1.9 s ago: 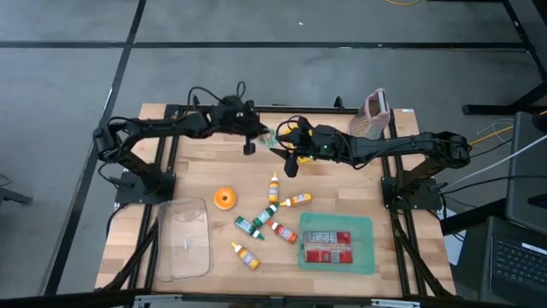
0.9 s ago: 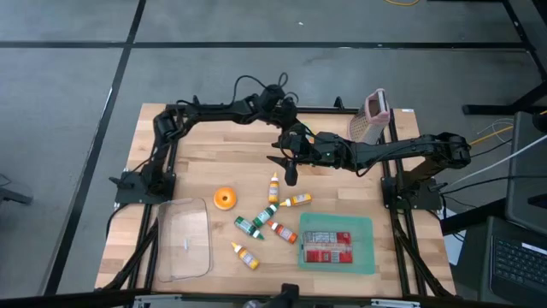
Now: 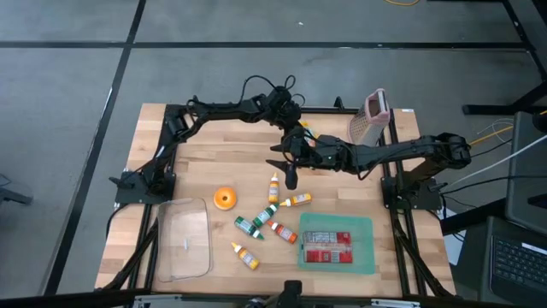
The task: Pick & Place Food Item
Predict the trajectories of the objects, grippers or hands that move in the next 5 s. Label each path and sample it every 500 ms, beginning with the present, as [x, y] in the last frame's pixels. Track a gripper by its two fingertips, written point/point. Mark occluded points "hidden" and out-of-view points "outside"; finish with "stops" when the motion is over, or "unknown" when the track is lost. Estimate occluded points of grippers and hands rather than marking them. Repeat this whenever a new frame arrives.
robot's left gripper: [305, 131]/[305, 132] [308, 133]/[308, 133] [308, 131]/[308, 136] [308, 132]/[308, 136] [303, 133]/[303, 135] [304, 130]/[304, 132] [304, 130]/[304, 135] [305, 131]/[305, 139] [301, 121]/[302, 130] [292, 115]/[292, 124] [266, 117]/[266, 127]
robot's right gripper: [266, 161]/[268, 150] [265, 164]/[268, 152] [265, 164]/[268, 152] [265, 164]/[268, 152] [266, 167]/[268, 155] [266, 171]/[268, 159] [266, 171]/[268, 159] [266, 171]/[268, 159] [266, 171]/[268, 159] [266, 172]/[268, 159] [265, 180]/[266, 167]

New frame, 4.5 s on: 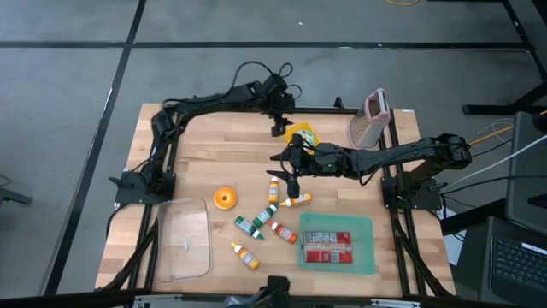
orange spool: [225, 198] [225, 198] [225, 198] [225, 198] [232, 194] [242, 189] [251, 183] [253, 182] [253, 182] [256, 175] [262, 163]
robot's left gripper: [292, 115]/[292, 124] [266, 117]/[266, 127] [234, 161]/[235, 170] [226, 181]/[225, 191] [228, 187]/[226, 197] [234, 180]/[233, 185] [257, 158]/[257, 158] [255, 169]/[253, 178] [257, 169]/[256, 178] [257, 172]/[255, 179] [257, 172]/[257, 172]

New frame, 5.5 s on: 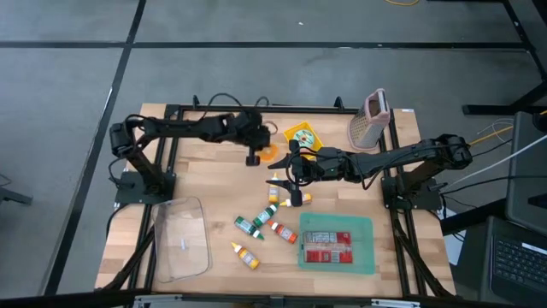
orange spool: [268, 151] [283, 134] [296, 134] [300, 134] stops
robot's left gripper: [270, 145]/[270, 145] [286, 126]/[286, 126] [304, 129]/[304, 129] [304, 127]/[304, 128] [306, 130]/[306, 130] [305, 131]/[305, 131] [308, 126]/[308, 131] [313, 108]/[313, 118] [293, 88]/[292, 98] [266, 133]/[265, 144] [250, 155]/[253, 163]
robot's right gripper: [266, 182]/[266, 169] [265, 181]/[265, 168] [266, 183]/[265, 170] [266, 183]/[265, 170] [266, 183]/[265, 170] [265, 183]/[265, 169] [265, 183]/[265, 170] [265, 183]/[265, 170] [266, 183]/[265, 170] [267, 191]/[266, 178] [268, 193]/[267, 180]

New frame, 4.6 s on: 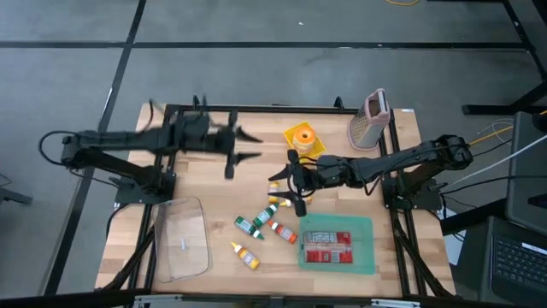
robot's left gripper: [262, 143]/[262, 154] [249, 156]/[253, 164] [245, 153]/[249, 161] [245, 158]/[247, 166] stops
robot's right gripper: [268, 195]/[267, 181] [267, 191]/[267, 178] [270, 171]/[275, 164] [260, 187]/[266, 183] [280, 196]/[288, 191] [298, 202]/[299, 191] [308, 203]/[308, 192] [304, 201]/[304, 190] [311, 205]/[310, 195] [304, 203]/[304, 194] [303, 200]/[303, 193]

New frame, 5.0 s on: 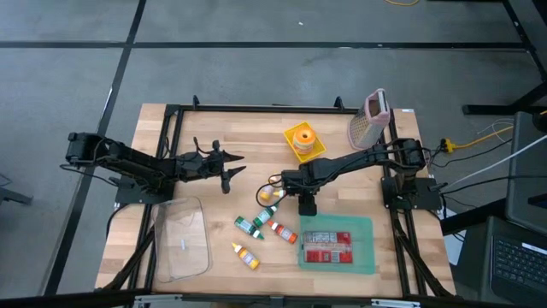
yellow squeeze bottle: [290, 192] [284, 186] [277, 183] [273, 183] [269, 184] [266, 184] [266, 184] [265, 185] [265, 186] [267, 188] [269, 189]
robot's left gripper: [245, 158]/[247, 167] [245, 158]/[247, 167] [253, 169]/[253, 178] [257, 173]/[256, 180] [258, 177]/[255, 184] [260, 178]/[256, 188] [260, 180]/[257, 188] [261, 183]/[257, 190] [260, 181]/[258, 186] [261, 182]/[258, 190] [264, 186]/[261, 191]
robot's right gripper: [303, 200]/[303, 193] [298, 195]/[299, 188] [291, 194]/[292, 186] [283, 195]/[284, 187] [279, 194]/[280, 186] [280, 195]/[280, 187] stops

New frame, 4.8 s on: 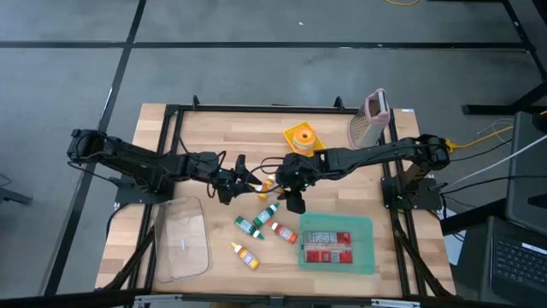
yellow squeeze bottle: [268, 189] [269, 189] [267, 186] [261, 179] [250, 169] hidden [199, 193] hidden hidden hidden hidden
robot's left gripper: [262, 184]/[259, 190] [265, 185]/[262, 190] [265, 183]/[262, 187] [260, 176]/[258, 181] [251, 167]/[248, 173] [211, 172]/[208, 179] [194, 192]/[192, 199] [181, 205]/[180, 213] [161, 208]/[161, 214] [163, 213]/[163, 220] [164, 211]/[164, 218]
robot's right gripper: [278, 198]/[277, 191] [280, 198]/[280, 191] [279, 196]/[280, 186] [287, 195]/[290, 180] [287, 183]/[290, 167] [281, 180]/[282, 164] [280, 182]/[281, 166] [279, 182]/[280, 165] stops

